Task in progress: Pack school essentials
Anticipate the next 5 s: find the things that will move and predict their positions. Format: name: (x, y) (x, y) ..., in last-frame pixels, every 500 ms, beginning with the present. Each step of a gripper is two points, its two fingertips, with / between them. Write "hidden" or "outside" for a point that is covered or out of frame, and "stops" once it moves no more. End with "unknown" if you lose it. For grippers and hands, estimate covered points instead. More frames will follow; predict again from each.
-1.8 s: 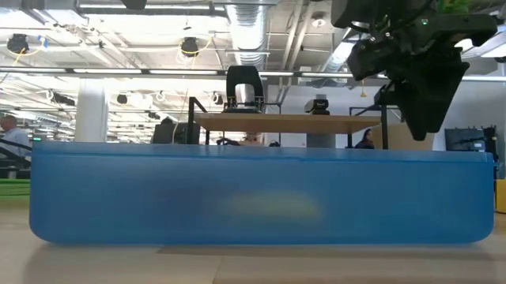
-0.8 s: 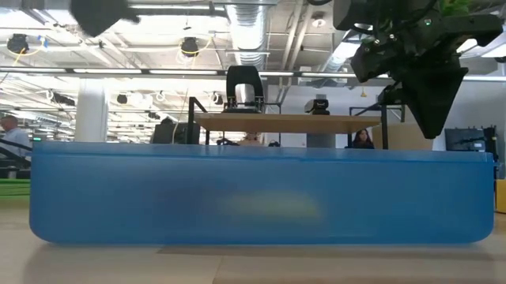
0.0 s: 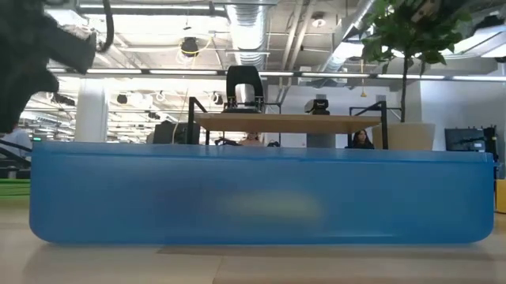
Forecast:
orange pencil: hidden hidden hidden hidden hidden (67, 174) (87, 156) (112, 133) (138, 110) (155, 89) (172, 67)
robot's left gripper: (0, 132)/outside outside outside outside (0, 194)/outside (73, 177)/(73, 177) (105, 153)/(105, 153) (127, 124)/(127, 124) (153, 109)/(153, 109) (172, 86)/(172, 86) (193, 63)/(193, 63)
robot's right gripper: (452, 12)/(442, 21) outside/(451, 3) outside/(449, 3) outside/(449, 4) outside/(447, 5) (445, 2)/(436, 10) (446, 4)/(437, 12) (446, 4)/(437, 12) (447, 6)/(437, 14) (452, 4)/(442, 12) outside

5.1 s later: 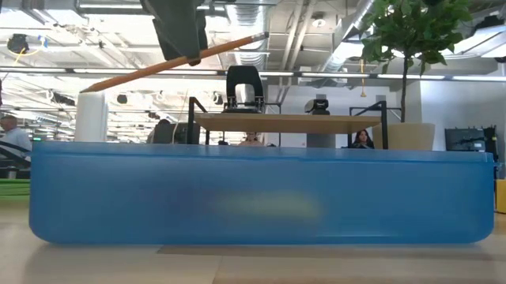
orange pencil: (176, 62) (200, 47) (230, 37) (235, 67) (241, 89) (250, 102) (254, 106) (240, 99) (226, 92) (201, 91) (234, 70)
robot's left gripper: (195, 60)/(195, 60) (220, 34)/(220, 34) (249, 34)/(249, 34) (255, 49)/(255, 49) (254, 103)/(254, 103) (264, 103)/(264, 103) (263, 103)/(263, 103) (256, 101)/(256, 101) (236, 90)/(236, 90) (204, 97)/(204, 97) (259, 62)/(259, 62)
robot's right gripper: outside outside outside outside (429, 20)/(423, 26) (416, 1)/(410, 7) (401, 27)/(396, 32) (393, 38)/(389, 42) (385, 34)/(381, 39) (385, 25)/(380, 30) (385, 22)/(380, 28)

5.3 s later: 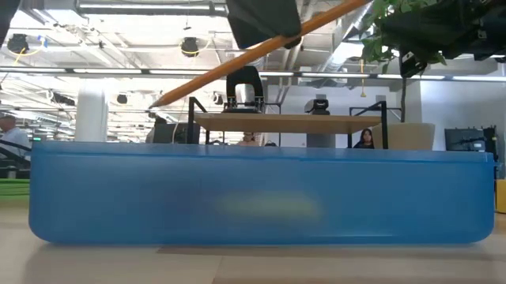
orange pencil: (270, 46) (282, 99) (289, 131) hidden hidden hidden (287, 117) (280, 127) (267, 145) (268, 196) (270, 219)
robot's left gripper: (290, 39)/(290, 39) (286, 119)/(286, 119) (272, 143)/(272, 139) (276, 113)/(275, 100) (247, 165)/(245, 161) (253, 171)/(253, 170) (265, 145)/(265, 145) (260, 102)/(260, 102) (251, 142)/(251, 142) (252, 155)/(251, 150) (314, 42)/(310, 20)
robot's right gripper: (385, 22)/(380, 28) (385, 25)/(380, 30) (385, 24)/(380, 30) (385, 24)/(380, 29) (385, 24)/(380, 30) (385, 24)/(380, 30) (385, 25)/(380, 30) (384, 26)/(380, 31) (381, 28)/(377, 34) (381, 29)/(377, 34) (381, 33)/(377, 38)

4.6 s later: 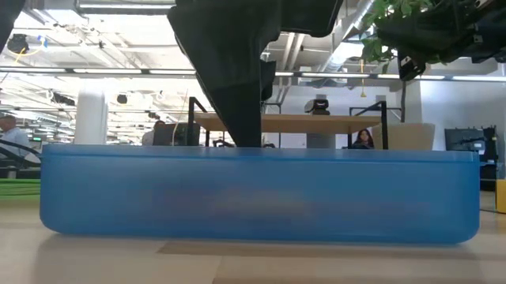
orange pencil: (269, 207) (270, 222) stops
robot's left gripper: (252, 155)/(250, 148) (308, 2)/outside outside outside outside outside outside outside stops
robot's right gripper: (381, 29)/(377, 34) (382, 35)/(377, 40) (382, 38)/(377, 43) (381, 23)/(377, 29) (381, 14)/(377, 21) outside/(370, 25) (357, 7)/(346, 45) (478, 83)/(471, 107) outside outside outside

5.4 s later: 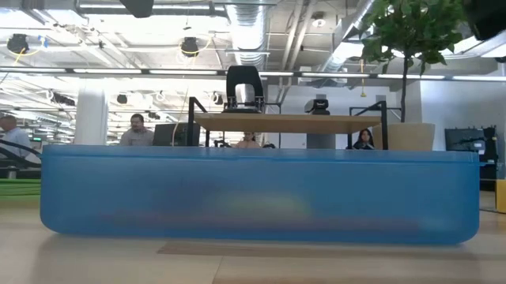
translucent blue pencil box: (259, 193) (259, 193) (259, 193) (259, 193) (259, 193) (259, 193) (259, 193) (259, 193) (261, 190) (250, 188) (230, 189)
orange pencil: (270, 222) (270, 222) (270, 222) (270, 222) (270, 222) (270, 222) (270, 222) (270, 222) (272, 220) (260, 217) (240, 216)
yellow and green crayon box: (503, 196) (502, 198) (500, 200) (499, 201) (498, 202) (498, 202) (498, 202) (498, 202) (488, 204) (481, 204) (479, 204)
robot's left gripper: outside outside outside outside outside outside (472, 101)/(495, 95) (455, 119)/(474, 116) (444, 134)/(461, 133) (432, 170)/(448, 173) (384, 164)/(393, 169)

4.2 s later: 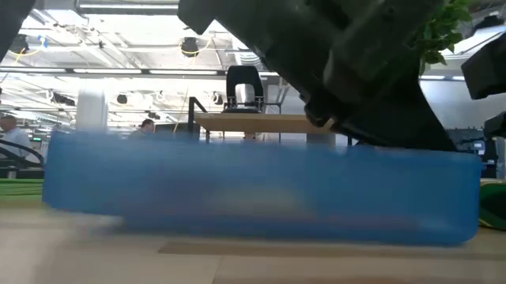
translucent blue pencil box: (263, 188) (242, 188) (222, 189) (205, 189) (201, 188) stops
orange pencil: (273, 219) (252, 217) (232, 215) (214, 213) (209, 211) stops
yellow and green crayon box: (482, 204) (480, 204) (478, 204) (475, 204) (471, 205) (465, 180) (457, 139) (443, 119) (410, 167) stops
robot's left gripper: (432, 160)/(447, 163) (417, 173)/(430, 177) (414, 138)/(427, 140) (450, 162)/(469, 165) (430, 184)/(446, 189) (444, 175)/(463, 179) (460, 140)/(480, 140) (388, 104)/(400, 103) (277, 112)/(280, 118) (247, 43)/(249, 49) (273, 22)/(275, 24)
robot's right gripper: outside outside outside outside outside outside outside (477, 90)/(453, 100) (314, 71)/(313, 80) (360, 10)/(354, 29) (374, 8)/(369, 44)

